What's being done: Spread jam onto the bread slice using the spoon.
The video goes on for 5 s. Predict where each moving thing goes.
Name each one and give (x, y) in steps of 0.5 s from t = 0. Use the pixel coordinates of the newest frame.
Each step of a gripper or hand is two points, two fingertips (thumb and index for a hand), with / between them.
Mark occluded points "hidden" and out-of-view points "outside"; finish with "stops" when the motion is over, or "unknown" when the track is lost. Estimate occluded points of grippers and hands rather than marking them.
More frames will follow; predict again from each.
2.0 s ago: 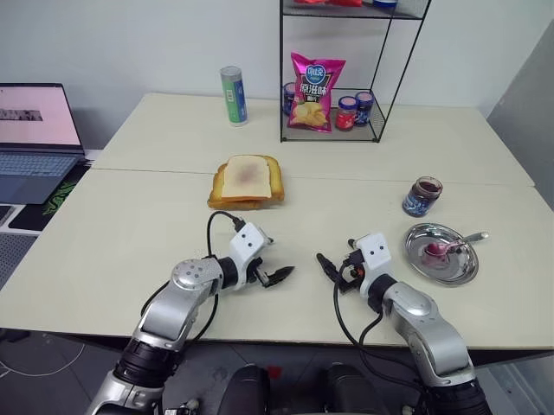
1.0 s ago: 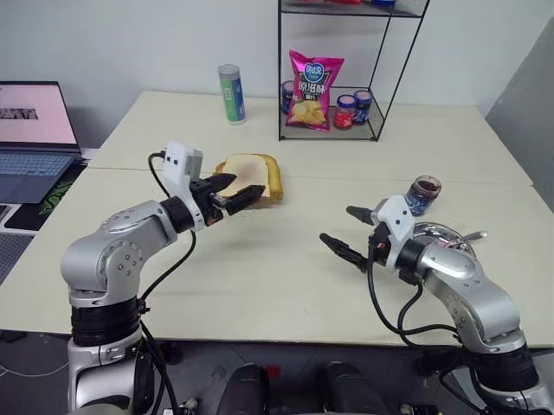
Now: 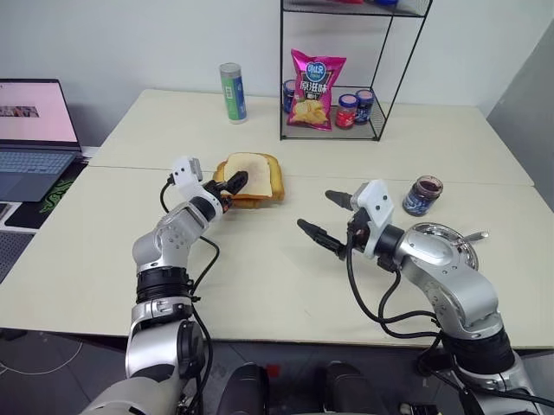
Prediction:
white bread slice: (248, 177) (252, 174) (238, 159) (294, 185) (340, 229) (345, 239) stops
metal spoon: (454, 244) (454, 244) (454, 244) (454, 244) (454, 244) (454, 244) (454, 244) (454, 244) (454, 244) (453, 242) (466, 245)
left gripper: (242, 182)/(245, 174) (241, 188)/(239, 171) (235, 170)/(227, 151) (277, 198)/(288, 177) (322, 234)/(330, 218) (329, 232)/(324, 224) (318, 224)/(300, 204) (344, 240)/(334, 202) (360, 245)/(351, 202) stops
right gripper: (298, 221)/(325, 193) (308, 211)/(338, 186) (312, 210)/(342, 186) (356, 242)/(389, 218) (375, 265)/(411, 246) (383, 262)/(422, 247) (456, 252)/(465, 227) (482, 245)/(478, 217) (476, 242)/(465, 211) (469, 233)/(470, 218) (485, 231)/(485, 222)
human hand: outside (47, 180)/(69, 182) (67, 182)/(81, 176) (70, 181)/(85, 176) (69, 182)/(84, 177) (68, 182)/(82, 177) (55, 165)/(77, 159) (44, 154)/(68, 152) (31, 145)/(49, 147) outside outside

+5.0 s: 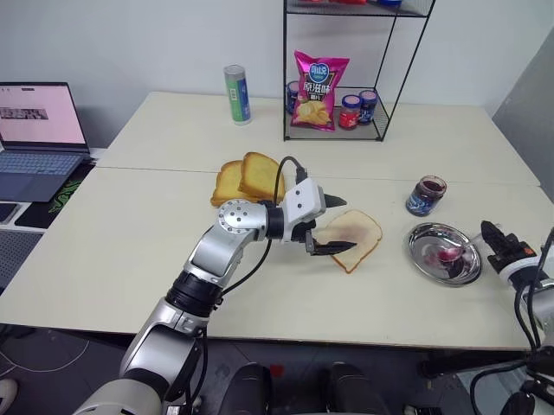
metal spoon: (466, 245) (471, 169) (448, 164) (436, 170) (441, 168) (447, 169) (451, 166) (451, 151) (413, 157) (357, 195) (350, 203)
left gripper: (357, 244)/(347, 202) (378, 224)/(362, 186) (379, 218)/(360, 182) (380, 218)/(360, 181) (380, 218)/(360, 181) (381, 219)/(361, 181) (383, 219)/(363, 182) (376, 218)/(357, 181) (344, 237)/(326, 201) (312, 267)/(293, 232) (310, 264)/(290, 229)
right gripper: (485, 231)/(485, 222) (490, 152)/(493, 138) (460, 148)/(462, 135) (442, 155)/(443, 142) (453, 158)/(456, 146) (462, 160)/(466, 149) (472, 158)/(476, 147) (479, 141)/(484, 128) (436, 142)/(439, 129) (363, 174)/(361, 164) (347, 180)/(344, 172)

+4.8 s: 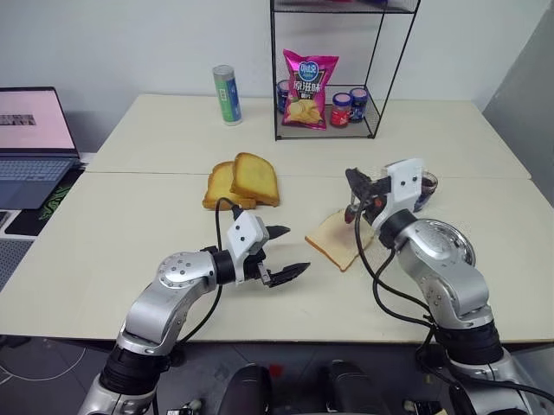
metal spoon: (352, 201) (346, 206) (343, 210) (343, 218) (343, 211) (346, 211) (364, 210) (354, 207) (367, 210) (371, 211) (372, 215)
left gripper: (311, 264)/(291, 229) (308, 266)/(289, 230) (307, 265)/(289, 228) (309, 261)/(290, 225) (310, 259)/(291, 223) (311, 259)/(292, 223) (313, 259)/(295, 222) (313, 258)/(295, 222) (315, 257)/(298, 221) (317, 257)/(299, 220) (321, 257)/(305, 220)
right gripper: (351, 178)/(348, 169) (341, 184)/(337, 176) (338, 189)/(333, 181) (338, 197)/(334, 190) (340, 189)/(336, 181) (351, 191)/(348, 182) (368, 192)/(366, 182) (362, 189)/(359, 179) (375, 191)/(372, 181) (378, 193)/(376, 184) (381, 199)/(380, 189)

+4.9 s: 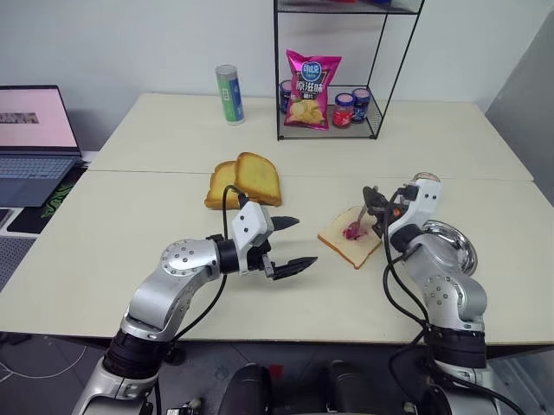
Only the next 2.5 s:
metal spoon: (360, 214) (419, 218) (478, 221) (464, 244) (455, 250) (452, 250)
left gripper: (317, 257)/(299, 220) (338, 256)/(327, 216) (360, 254)/(354, 212) (377, 255)/(374, 212) (374, 252)/(369, 210) (320, 240)/(309, 204)
right gripper: (368, 197)/(365, 188) (435, 204)/(437, 193) (502, 211)/(508, 198) (488, 238)/(494, 225) (480, 251)/(485, 222) (460, 213)/(501, 202)

